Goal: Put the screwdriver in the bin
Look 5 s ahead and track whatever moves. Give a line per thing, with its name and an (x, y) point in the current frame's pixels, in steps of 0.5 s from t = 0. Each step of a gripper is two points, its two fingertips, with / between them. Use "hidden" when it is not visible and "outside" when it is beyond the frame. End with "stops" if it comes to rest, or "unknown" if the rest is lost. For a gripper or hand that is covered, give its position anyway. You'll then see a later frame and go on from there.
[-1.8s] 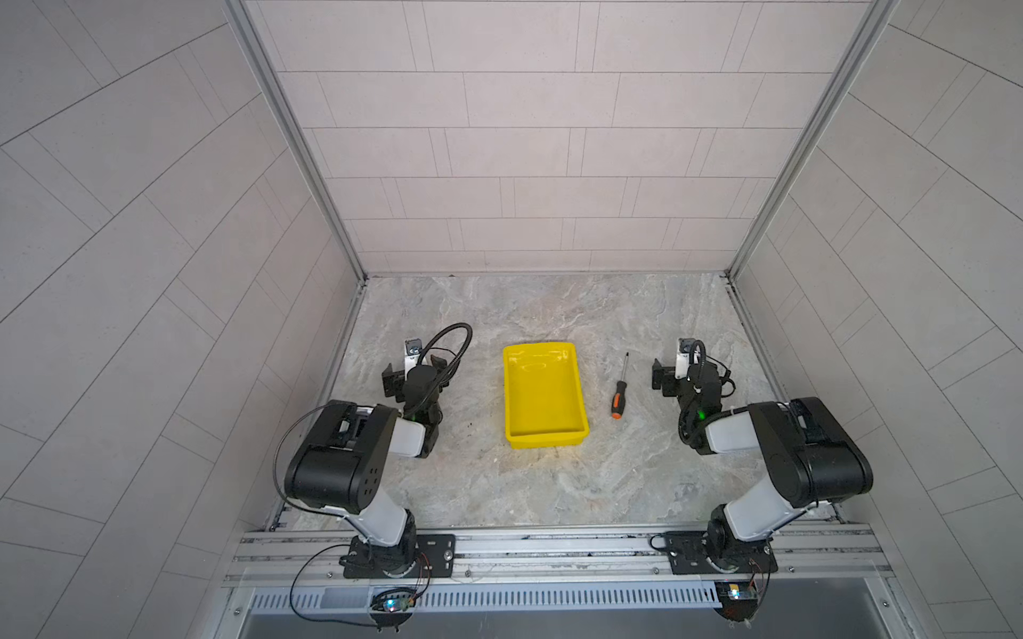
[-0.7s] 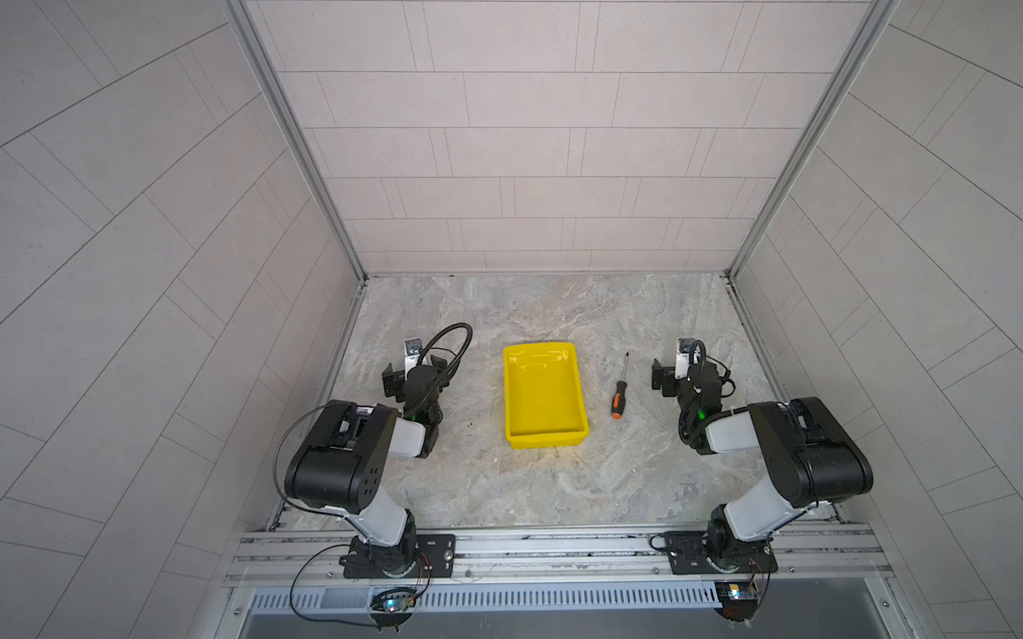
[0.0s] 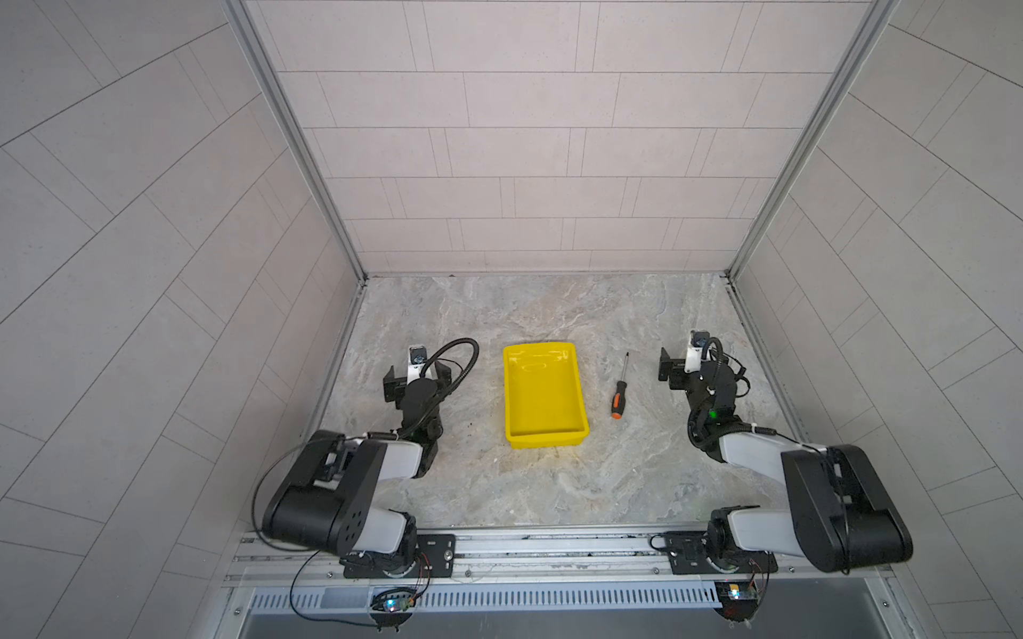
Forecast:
left gripper: (392, 367)/(444, 364) (390, 382)/(446, 375) (389, 396)/(448, 386) (388, 408)/(449, 397) (387, 416)/(447, 406) (386, 425)/(445, 415) (386, 428)/(445, 418) (388, 427)/(447, 417) (388, 427)/(448, 417) (389, 426)/(449, 415) (393, 425)/(456, 409)
right gripper: (663, 348)/(718, 350) (671, 372)/(729, 371) (679, 395)/(741, 393) (672, 406)/(734, 403) (643, 397)/(698, 395) (614, 388)/(662, 388) (606, 390)/(640, 390) (611, 399)/(629, 399) (622, 401)/(636, 401) (634, 399)/(648, 399) (624, 391)/(639, 391)

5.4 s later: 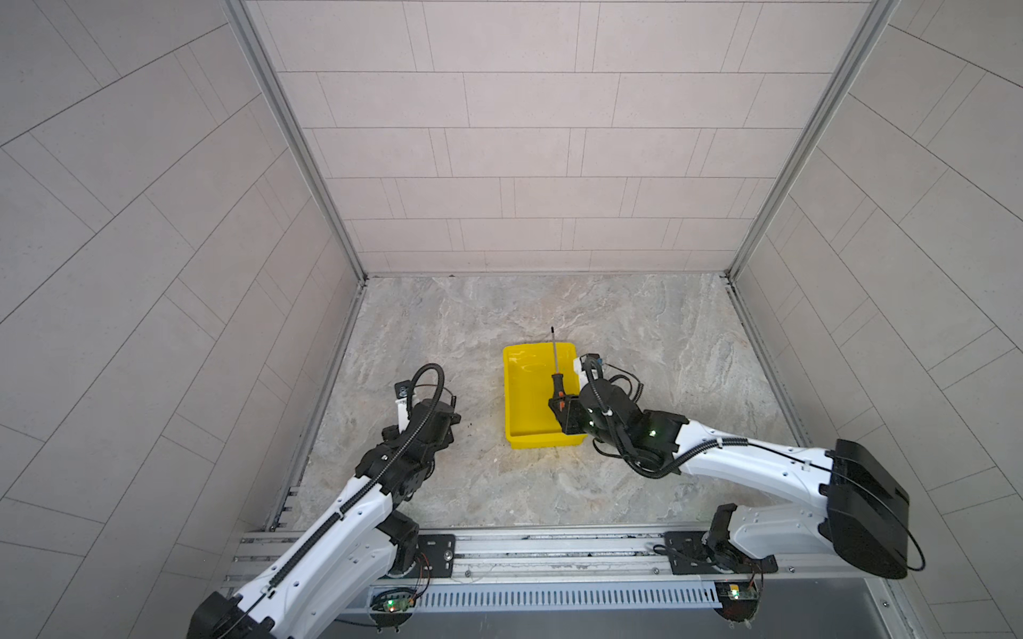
black and orange screwdriver: (558, 380) (531, 383) (524, 389) (521, 396) (517, 402) stops
right gripper: (551, 398)/(567, 396) (525, 399)/(541, 398) (518, 404)/(533, 403) (516, 411)/(531, 409) (565, 395)/(606, 393) (610, 380)/(670, 374) (632, 364)/(683, 350) (636, 361)/(688, 351) (665, 354)/(722, 359) stops

